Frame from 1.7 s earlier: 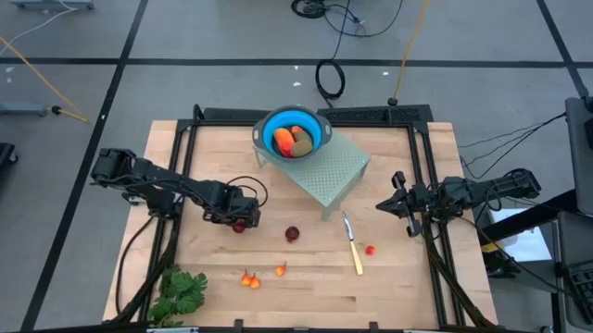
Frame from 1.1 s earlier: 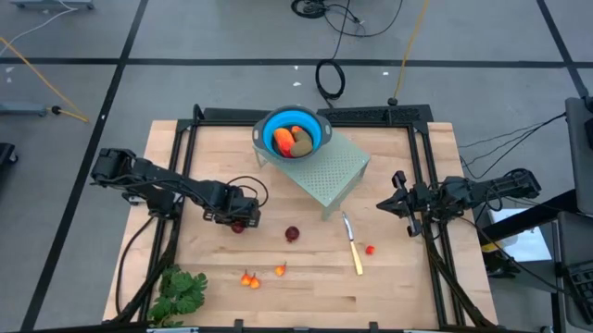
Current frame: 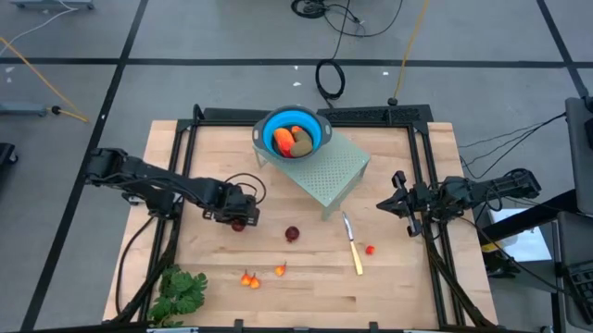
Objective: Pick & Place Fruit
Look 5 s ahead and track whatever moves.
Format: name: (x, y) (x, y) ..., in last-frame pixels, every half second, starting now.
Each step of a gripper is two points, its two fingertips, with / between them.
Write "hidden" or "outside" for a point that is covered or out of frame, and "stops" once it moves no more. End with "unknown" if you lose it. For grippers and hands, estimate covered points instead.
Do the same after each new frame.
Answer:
red onion: (238, 224) (240, 221) (243, 217) (249, 213) (266, 203) (268, 197) (268, 198) (268, 197) (268, 193) (268, 181) (266, 162)
robot's left gripper: (234, 221)/(244, 222) (234, 216)/(243, 217) (233, 214)/(242, 214) (253, 207)/(259, 208) (270, 195)/(271, 198) (271, 190)/(270, 193) (271, 190)/(270, 197) (272, 188)/(270, 200) (272, 186)/(270, 201) (271, 171)/(272, 184) (265, 151)/(270, 162)

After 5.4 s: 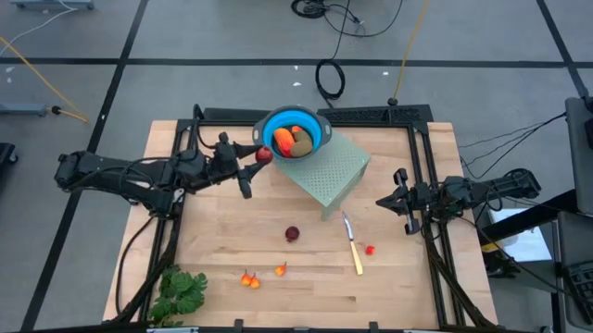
red onion: (264, 155) (269, 142) (276, 129) (283, 118) (286, 120) (289, 122) (288, 121) (291, 123) stops
robot's left gripper: (264, 147)/(269, 158) (270, 134)/(276, 146) (278, 114)/(284, 125) (284, 108)/(290, 119) (289, 113)/(295, 123) (290, 116)/(295, 125) (288, 114)/(293, 122) (287, 113)/(294, 124) (282, 107)/(290, 118) (280, 114)/(287, 128) (280, 134)/(286, 148)

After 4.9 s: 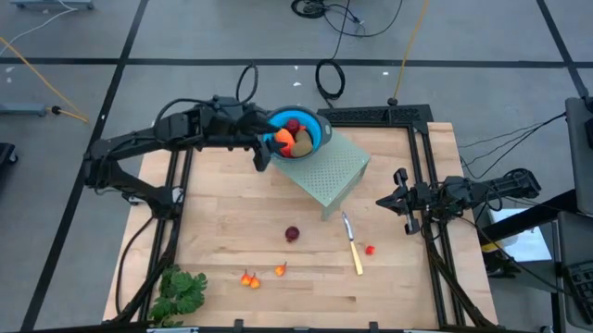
robot's left gripper: (280, 130)/(286, 144) (280, 140)/(285, 154) (269, 178)/(271, 186) (258, 214)/(259, 217) (251, 234)/(251, 234) (250, 245)/(250, 246) (252, 258)/(252, 259) (242, 269)/(242, 269) (238, 280)/(240, 281) (240, 281)/(243, 282) (235, 276)/(246, 279)

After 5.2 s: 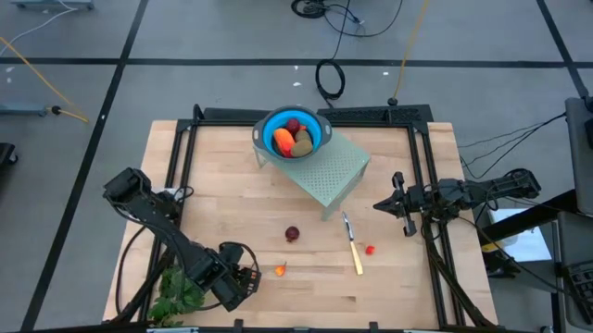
robot's left gripper: (235, 274)/(248, 278) (235, 273)/(249, 277) (235, 273)/(250, 276) (232, 275)/(247, 278) (232, 277)/(247, 280) (232, 277)/(247, 280) (237, 276)/(245, 278) (235, 276)/(242, 278) (233, 262)/(240, 264) (237, 252)/(244, 254) (246, 240)/(252, 243)

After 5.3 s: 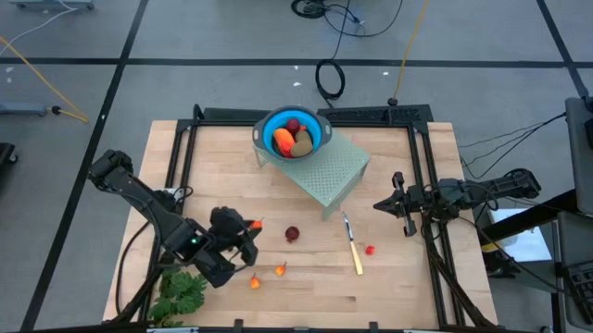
small orange pepper: (256, 225) (267, 216) (275, 218) (273, 212) (265, 209) (257, 210) (251, 210) (260, 185) (267, 162) (276, 148) (285, 129)
robot's left gripper: (257, 222)/(262, 228) (268, 211)/(272, 219) (276, 213)/(280, 222) (276, 209)/(280, 217) (265, 205)/(271, 212) (254, 206)/(260, 212) (252, 207)/(258, 214) (259, 181)/(266, 185) (268, 159)/(275, 162) (279, 143)/(286, 147) (287, 126)/(293, 130)

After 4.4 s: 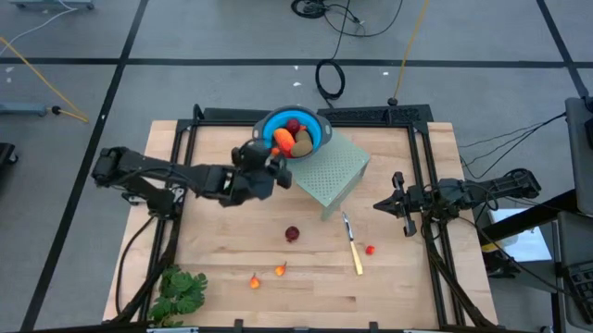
small orange pepper: (274, 152) (285, 131) (285, 119) (281, 124) (281, 124) (277, 132) (272, 140) hidden hidden (272, 140) (272, 140)
robot's left gripper: (275, 147)/(282, 151) (286, 129)/(292, 132) (285, 118)/(291, 122) (280, 123)/(286, 126) (280, 123)/(286, 126) (277, 123)/(286, 130) (284, 116)/(293, 123) (296, 134)/(304, 143) (301, 170)/(306, 182) (298, 201)/(300, 216) (301, 218)/(305, 232)

